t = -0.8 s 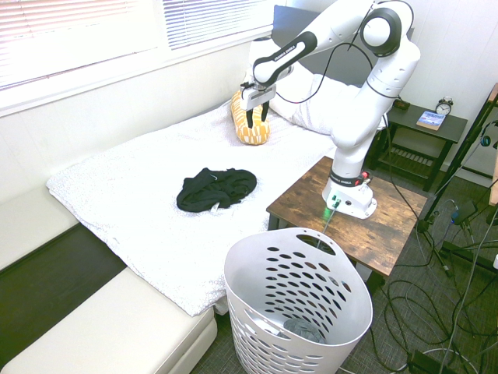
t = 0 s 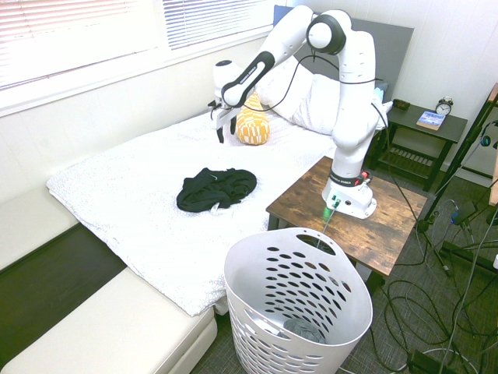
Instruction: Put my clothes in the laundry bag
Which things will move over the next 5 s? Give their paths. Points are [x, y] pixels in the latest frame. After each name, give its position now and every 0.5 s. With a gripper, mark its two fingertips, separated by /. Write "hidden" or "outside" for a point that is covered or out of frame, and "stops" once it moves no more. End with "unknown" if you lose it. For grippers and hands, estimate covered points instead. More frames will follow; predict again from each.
black garment: [216, 189] [216, 189] [216, 189] [216, 190] [216, 190] [216, 191] [208, 187] [194, 160] [201, 158] [238, 189] [255, 222]
robot gripper: [222, 143]/[233, 134] [212, 173]/[225, 166] [215, 193]/[229, 184] [219, 198]/[232, 189] [221, 198]/[230, 191] [222, 197]/[226, 194] [207, 172]/[210, 170] [192, 129]/[195, 127] [203, 116]/[205, 113] [244, 137]/[241, 133] [268, 171]/[265, 168]

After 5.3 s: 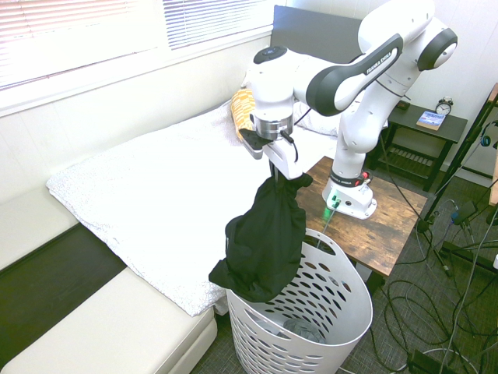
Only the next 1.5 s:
black garment: [265, 240] [271, 253] [279, 324] [278, 322]
robot gripper: [281, 189]/[278, 186] [288, 200]/[284, 196] [286, 203]/[279, 194] [237, 167]/[236, 161]

